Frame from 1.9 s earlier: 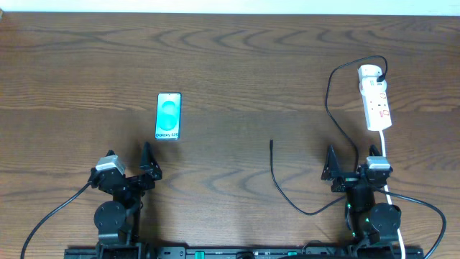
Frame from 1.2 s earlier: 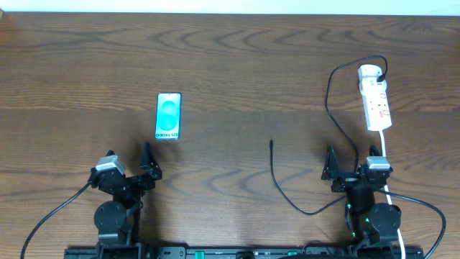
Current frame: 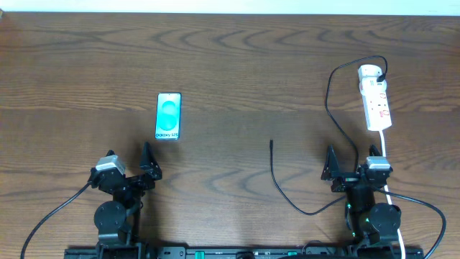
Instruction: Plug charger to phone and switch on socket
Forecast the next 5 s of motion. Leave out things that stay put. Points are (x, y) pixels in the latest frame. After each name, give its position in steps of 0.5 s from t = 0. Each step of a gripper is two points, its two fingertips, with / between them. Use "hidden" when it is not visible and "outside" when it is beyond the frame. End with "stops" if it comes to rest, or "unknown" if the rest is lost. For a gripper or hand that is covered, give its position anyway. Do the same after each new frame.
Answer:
robot's left gripper: (113, 152)/(147, 146) (113, 152)/(147, 146) (109, 134)/(147, 131) (115, 85)/(154, 82) (125, 91)/(163, 88) (137, 102)/(171, 98) (142, 104)/(176, 101) (145, 109)/(177, 106) (148, 108)/(180, 105) (149, 114)/(181, 111) (160, 113)/(191, 111)

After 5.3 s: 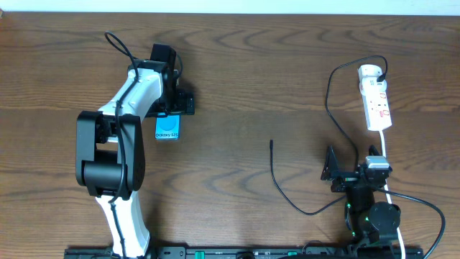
phone with blue screen: (168, 116) (168, 116) (168, 116) (168, 116) (168, 116) (170, 116) (170, 116) (170, 116) (169, 112) (170, 104) (181, 93)
robot's left gripper: (159, 112)/(191, 111) (157, 111)/(189, 110) (157, 113)/(188, 112) (157, 112)/(188, 111) (158, 112)/(189, 111) (161, 112)/(186, 111) (162, 112)/(184, 111) (162, 112)/(184, 111) (162, 112)/(184, 112) (161, 94)/(184, 92) (193, 102)/(205, 81)

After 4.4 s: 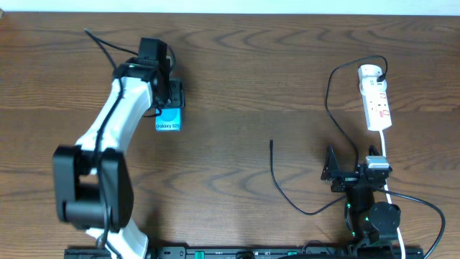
phone with blue screen: (168, 106) (179, 95) (190, 84) (186, 85) (174, 94) (152, 118) (147, 123) (147, 123) (152, 123) (157, 122) (162, 122)
robot's left gripper: (159, 100)/(182, 99) (187, 101)/(203, 83) (201, 99)/(199, 69) (198, 93)/(195, 62) (173, 97)/(178, 72) (133, 127)/(147, 105) (132, 128)/(145, 106) (132, 128)/(146, 107) (135, 130)/(147, 107) (149, 132)/(150, 107) (158, 135)/(156, 111)
robot's right gripper: (330, 147)/(369, 146) (330, 147)/(369, 146) (330, 147)/(369, 146) (330, 147)/(369, 146) (330, 147)/(369, 146) (330, 147)/(369, 146) (331, 145)/(370, 144) (302, 87)/(336, 84) (245, 72)/(258, 84) (190, 93)/(207, 102) (166, 111)/(186, 117)

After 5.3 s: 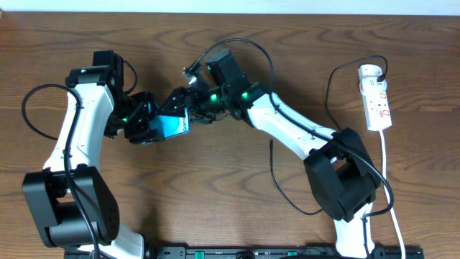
phone with blue screen: (165, 125) (166, 124) (165, 124) (166, 123) (167, 123) (166, 123) (166, 123) (167, 123) (178, 116) (206, 78) (180, 55)
robot's left gripper: (163, 138)/(161, 115) (164, 136)/(162, 113) (164, 136)/(162, 113) (164, 136)/(162, 112) (164, 136)/(163, 112) (164, 136)/(163, 112) (164, 136)/(163, 112) (164, 136)/(163, 112) (157, 115)/(167, 84) (159, 88)/(166, 59) (167, 75)/(172, 45)
robot's right gripper: (159, 112)/(178, 118) (164, 116)/(173, 119) (164, 118)/(171, 120) (166, 123)/(174, 126) (167, 122)/(175, 124) (163, 121)/(171, 123) (166, 122)/(169, 123) (168, 122)/(168, 122) (172, 121)/(172, 121) (221, 73)/(221, 74) (176, 63)/(176, 63)

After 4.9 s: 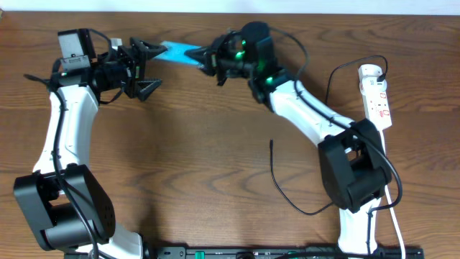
phone with blue screen: (182, 55) (174, 58) (171, 57) (170, 55) (169, 54) (169, 53) (162, 53) (151, 55) (140, 56) (148, 63) (162, 70)
robot's left gripper: (162, 78)/(168, 49) (165, 71)/(167, 39) (163, 54)/(164, 40) (162, 47)/(162, 38) (161, 44)/(162, 39) (162, 42)/(162, 41) (163, 42)/(163, 40) (160, 42)/(160, 41) (129, 42)/(129, 41) (148, 47)/(148, 46) (163, 55)/(163, 54)
robot's right gripper: (186, 56)/(186, 56) (171, 59)/(172, 59) (172, 59)/(172, 59) (171, 55)/(171, 56) (169, 55)/(169, 55) (169, 54)/(169, 54) (163, 46)/(166, 72) (162, 44)/(172, 73) (209, 52)/(224, 74) (264, 95)/(295, 106) (267, 125)/(300, 127)

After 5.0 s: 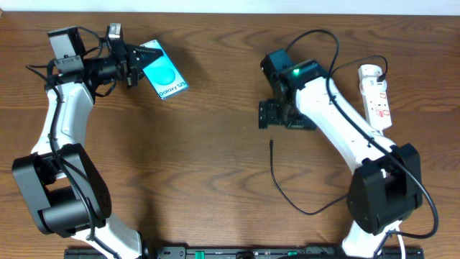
phone with blue screen: (162, 70) (163, 71) (164, 72) (164, 72) (164, 72) (164, 72) (164, 73) (164, 73) (164, 74) (164, 74) (177, 63)
black charging cable: (331, 140) (331, 140) (331, 140) (331, 140) (331, 140) (330, 140) (330, 140) (328, 131) (313, 122) (300, 117) (297, 117)
robot's left gripper: (163, 55)/(163, 54) (164, 57)/(164, 56) (164, 57)/(164, 56) (164, 56)/(164, 56) (164, 56)/(164, 56) (164, 56)/(164, 56) (164, 58)/(164, 57) (164, 58)/(164, 57) (164, 58)/(164, 57) (165, 58)/(165, 57) (179, 46)/(179, 46)
robot's right gripper: (267, 125)/(300, 127) (264, 152)/(290, 155) (260, 154)/(284, 156) (260, 149)/(277, 151) (264, 149)/(272, 150) (267, 150)/(268, 150) (268, 150)/(268, 150) (269, 133)/(269, 133) (236, 110)/(236, 110) (217, 115)/(217, 115) (209, 113)/(209, 113)

